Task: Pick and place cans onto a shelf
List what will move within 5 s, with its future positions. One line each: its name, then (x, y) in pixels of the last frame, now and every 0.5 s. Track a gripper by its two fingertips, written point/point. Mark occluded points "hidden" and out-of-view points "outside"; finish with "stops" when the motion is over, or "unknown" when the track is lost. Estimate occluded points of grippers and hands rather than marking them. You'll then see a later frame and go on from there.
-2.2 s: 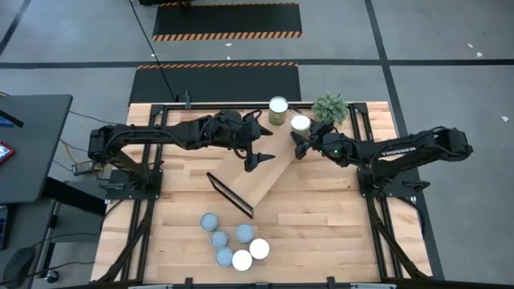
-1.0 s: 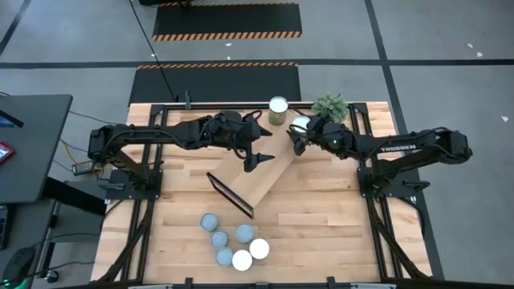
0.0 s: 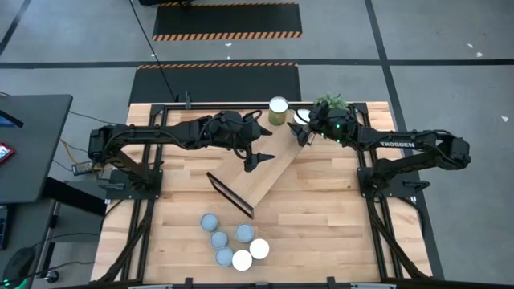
robot's left gripper: (272, 134)/(274, 156) (267, 125)/(273, 146) (268, 120)/(275, 139) (272, 118)/(279, 136) (272, 126)/(277, 143) (258, 147)/(259, 164) (242, 182)/(239, 196) (220, 201)/(217, 212) (209, 202)/(208, 211) (204, 201)/(203, 209) (200, 199)/(200, 206)
robot's right gripper: (287, 122)/(299, 106) (288, 120)/(299, 104) (286, 116)/(298, 100) (287, 115)/(299, 98) (290, 118)/(302, 100) (287, 144)/(296, 124) (274, 170)/(283, 148) (265, 198)/(272, 176) (258, 215)/(264, 191) (262, 224)/(267, 200) (273, 227)/(278, 205)

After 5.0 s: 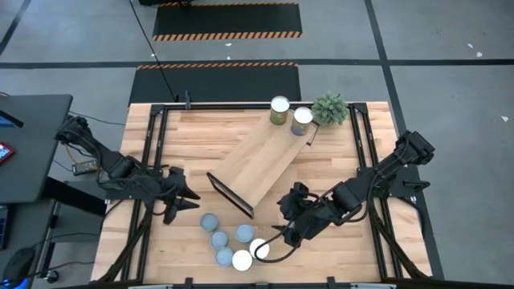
yellow-and-green can: (259, 248) (259, 248) (259, 248) (259, 248) (259, 248) (259, 248) (259, 248) (258, 246) (258, 246) (259, 243) (267, 236)
robot's left gripper: (200, 199)/(200, 206) (201, 202)/(201, 209) (200, 203)/(200, 210) (199, 207)/(198, 214) (198, 207)/(198, 213) (198, 207)/(198, 214) (198, 207)/(198, 214) (200, 209)/(199, 216) (199, 213)/(198, 219) stops
robot's right gripper: (273, 227)/(278, 205) (280, 237)/(283, 214) (268, 258)/(267, 234) (277, 259)/(274, 236) (276, 259)/(276, 235) (271, 256)/(271, 233) (268, 255)/(267, 231) (261, 260)/(258, 236) (254, 258)/(252, 236) (254, 256)/(253, 237) (264, 249)/(263, 230)

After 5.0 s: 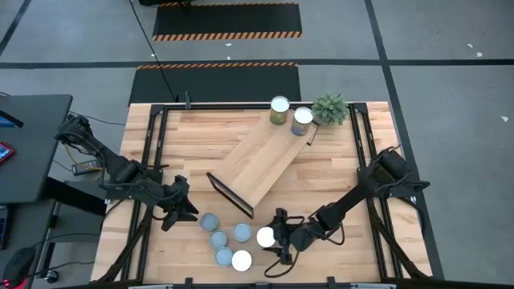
yellow-and-green can: (266, 237) (278, 229) (289, 212) (299, 193) (296, 168) (286, 155) (284, 150) (282, 145) stops
robot's left gripper: (199, 214)/(197, 220) (200, 211)/(199, 217) (212, 192)/(212, 198) (217, 177)/(217, 183) stops
robot's right gripper: (263, 249)/(262, 230) (274, 241)/(274, 222) (284, 226)/(286, 207) (292, 204)/(296, 185) (283, 172)/(294, 158) (273, 155)/(287, 144) (272, 145)/(286, 135) (272, 146)/(286, 135) (270, 150)/(285, 136) (267, 149)/(281, 133) (265, 146)/(280, 128)

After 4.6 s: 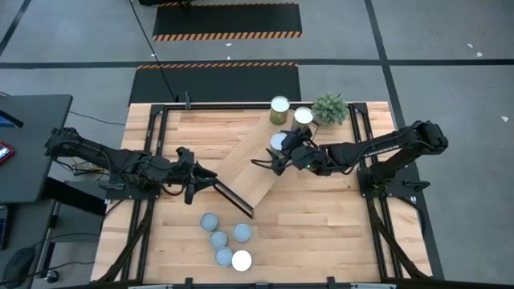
yellow-and-green can: (279, 146) (279, 146) (279, 146) (281, 142) (282, 138) (282, 136) (281, 133) (278, 129) (274, 127) (271, 124) (271, 124)
robot's right gripper: (266, 148)/(281, 132) (264, 144)/(279, 126) (267, 150)/(279, 129) (275, 151)/(282, 129) (272, 137)/(281, 116) (288, 149)/(292, 127) (288, 137)/(295, 116) (285, 132)/(292, 111) (282, 131)/(288, 111) stops

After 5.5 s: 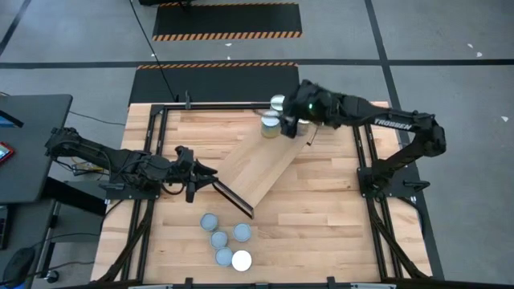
robot's left gripper: (218, 172)/(219, 178) (217, 168)/(219, 174) (217, 165)/(219, 171) (217, 165)/(219, 171) (217, 165)/(219, 171) (217, 165)/(219, 171) (217, 165)/(219, 171) (217, 183)/(216, 189) (202, 213)/(199, 219) (193, 226)/(189, 233) (198, 240)/(194, 247)
robot's right gripper: (275, 116)/(284, 96) (278, 93)/(288, 76) (268, 88)/(277, 73) (263, 84)/(272, 70) (269, 94)/(277, 79) (272, 98)/(279, 83) (271, 91)/(279, 75) (256, 114)/(261, 95) (245, 152)/(249, 131) (249, 195)/(252, 173) (261, 231)/(261, 207)

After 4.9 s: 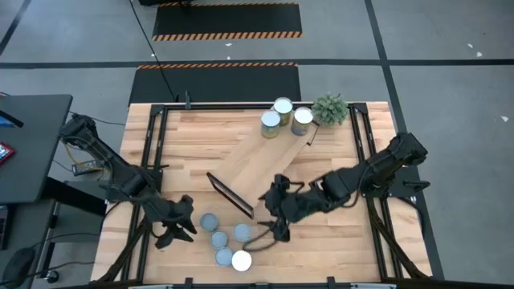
silver-topped can: (242, 260) (242, 260) (243, 259) (250, 253) (264, 241) (267, 241) (270, 239) (272, 234) (273, 230) (279, 207) (290, 182)
robot's left gripper: (196, 234)/(192, 242) (211, 261)/(207, 269) (229, 271)/(229, 279) (242, 259)/(243, 267) (256, 243)/(258, 250) (258, 246)/(259, 254) (257, 249)/(259, 257) (257, 246)/(259, 254) (244, 244)/(245, 253) (229, 231)/(228, 240) (219, 206)/(217, 216)
robot's right gripper: (258, 223)/(259, 200) (269, 245)/(268, 222) (280, 253)/(277, 230) (283, 254)/(281, 231) (284, 255)/(282, 232) (281, 251)/(278, 228) (274, 252)/(268, 228) (271, 252)/(266, 232) (272, 246)/(271, 227) (275, 215)/(282, 198) (286, 188)/(296, 173)

